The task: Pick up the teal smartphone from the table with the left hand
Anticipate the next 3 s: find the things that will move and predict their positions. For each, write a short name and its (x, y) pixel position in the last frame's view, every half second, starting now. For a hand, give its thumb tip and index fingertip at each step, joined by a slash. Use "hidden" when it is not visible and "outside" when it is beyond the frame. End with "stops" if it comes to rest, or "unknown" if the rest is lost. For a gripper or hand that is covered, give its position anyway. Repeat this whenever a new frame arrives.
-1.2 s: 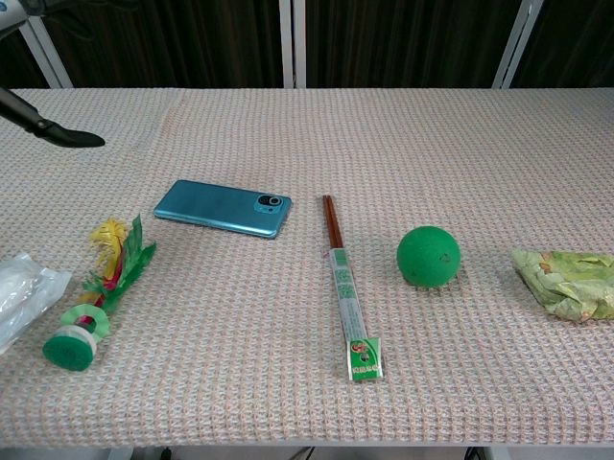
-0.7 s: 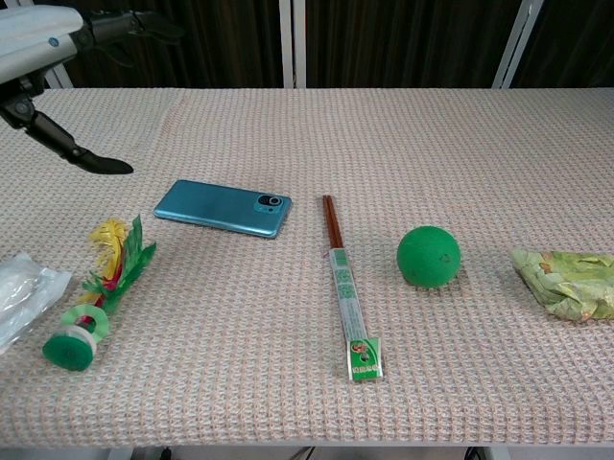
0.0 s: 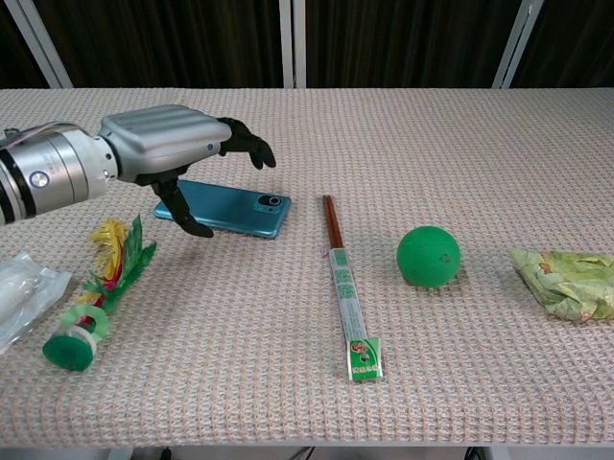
teal smartphone: (223, 208) (223, 208) (225, 207) (236, 200) (248, 182) (251, 164) (262, 165)
left robot hand: (212, 235)/(260, 168) (198, 240)/(241, 191) (206, 233)/(245, 192) (218, 217)/(248, 188) (227, 188)/(247, 174) (226, 159)/(257, 147) (236, 132)/(269, 64)

